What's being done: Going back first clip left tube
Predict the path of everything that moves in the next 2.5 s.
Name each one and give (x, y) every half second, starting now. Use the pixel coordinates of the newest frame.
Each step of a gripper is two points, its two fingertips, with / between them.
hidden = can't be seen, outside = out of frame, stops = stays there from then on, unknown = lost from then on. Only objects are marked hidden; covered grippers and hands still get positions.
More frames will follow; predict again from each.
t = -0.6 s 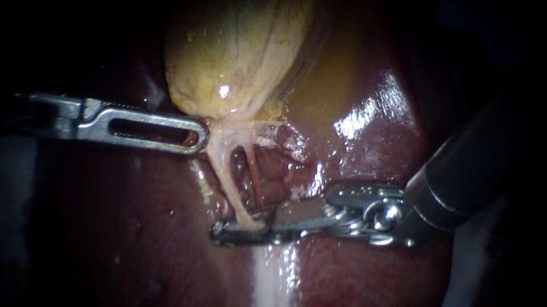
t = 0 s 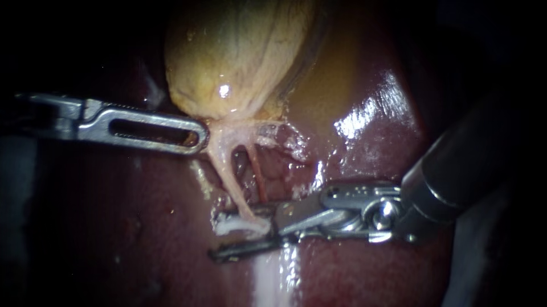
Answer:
pale pink duct: (232, 188) (233, 188) (233, 188) (236, 188) (247, 189) (256, 191)
left gripper: (208, 136)/(205, 141) (207, 137)/(204, 142) (206, 138)/(203, 143) (210, 139)/(207, 144) (227, 145)/(224, 150) (245, 148)/(242, 153)
right gripper: (215, 217)/(209, 255) (245, 200)/(240, 245) (281, 179)/(279, 231) (330, 150)/(335, 207) stops

